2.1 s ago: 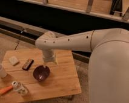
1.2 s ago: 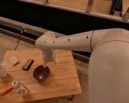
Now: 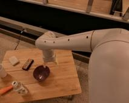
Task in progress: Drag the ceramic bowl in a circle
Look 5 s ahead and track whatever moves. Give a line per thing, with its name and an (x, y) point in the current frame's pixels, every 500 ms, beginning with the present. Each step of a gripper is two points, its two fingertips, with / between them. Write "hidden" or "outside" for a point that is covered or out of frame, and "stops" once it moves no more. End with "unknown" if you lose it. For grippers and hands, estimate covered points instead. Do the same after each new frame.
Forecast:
purple ceramic bowl: (42, 73) (42, 73) (42, 73) (42, 73) (42, 73) (39, 76) (37, 78) (37, 79) (41, 81) (47, 83) (55, 82)
robot's right gripper: (45, 68)/(58, 66) (43, 69)/(56, 68) (42, 75)/(55, 72) (41, 77)/(53, 75) (41, 77)/(53, 75) (44, 77)/(49, 76) (44, 77)/(47, 76) (43, 78)/(47, 77) (48, 82)/(51, 81) (54, 82)/(58, 81) (61, 82)/(65, 81)

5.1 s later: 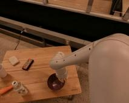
purple ceramic bowl: (56, 82) (63, 76) (61, 69) (58, 63) (53, 60) (45, 60) (33, 65) (29, 75) (32, 84) (41, 90) (55, 92)
white drink can: (20, 88) (20, 88) (20, 88) (20, 88) (20, 88) (20, 88) (20, 88) (19, 90) (18, 93) (17, 94) (17, 94)
robot's right gripper: (63, 82)/(67, 82) (69, 77)/(73, 77) (67, 69)/(70, 69) (64, 64)/(67, 64) (59, 59)/(62, 59) (50, 61)/(53, 60) (36, 66)/(40, 64) (33, 73)/(36, 71) (39, 83)/(42, 80) (47, 87)/(51, 85) (62, 91)/(65, 89)

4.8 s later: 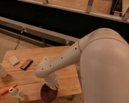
purple ceramic bowl: (49, 93) (61, 87) (64, 77) (61, 71) (60, 67) (59, 63) (53, 61) (44, 63) (36, 67) (35, 77) (39, 88)
robot's right gripper: (56, 90)/(59, 88) (69, 89)/(73, 88) (70, 76)/(74, 76) (68, 73)/(71, 73) (68, 67)/(71, 67) (65, 63)/(68, 63) (59, 62)/(62, 62) (50, 63)/(53, 63) (43, 67)/(46, 66) (41, 75)/(45, 73) (45, 86)/(49, 84)

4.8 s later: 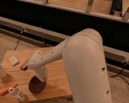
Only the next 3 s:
purple ceramic bowl: (37, 84) (42, 92) (52, 90) (61, 87) (63, 78) (64, 70) (64, 65)
robot's right gripper: (44, 82)/(47, 80) (48, 89)/(52, 87) (60, 89)/(63, 88) (68, 87)/(72, 86) (73, 77)/(76, 77) (73, 68)/(76, 69) (67, 61)/(70, 61)

